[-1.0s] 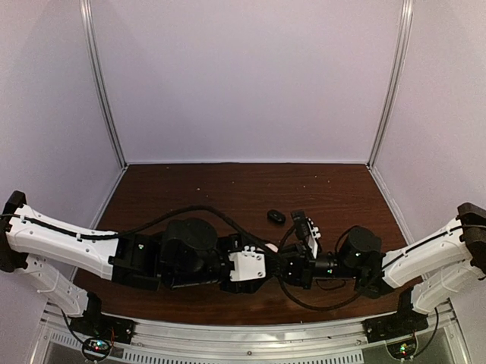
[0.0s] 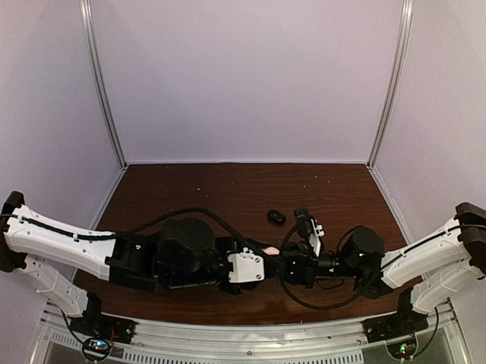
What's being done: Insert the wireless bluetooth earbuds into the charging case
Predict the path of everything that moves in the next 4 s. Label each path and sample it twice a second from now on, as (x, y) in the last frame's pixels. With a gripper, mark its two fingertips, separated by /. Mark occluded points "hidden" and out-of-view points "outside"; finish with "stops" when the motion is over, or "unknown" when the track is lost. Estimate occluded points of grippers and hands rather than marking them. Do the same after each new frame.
round pink charging case: (271, 253) (264, 245) (256, 237) (249, 229) (244, 225) (244, 228) stops
robot's left gripper: (269, 247)/(271, 270) (265, 239)/(270, 273) (221, 203)/(242, 241) (195, 193)/(222, 217) (189, 194)/(217, 217) (186, 193)/(214, 215) (180, 185)/(207, 198) (174, 200)/(198, 203) (172, 225)/(194, 224)
robot's right gripper: (260, 263)/(259, 257) (261, 258)/(260, 254) (259, 227)/(262, 224) (249, 229)/(253, 228) (239, 230)/(243, 228) (238, 228)/(250, 224) (248, 187)/(269, 180) (300, 190)/(325, 188) (320, 218)/(344, 220)

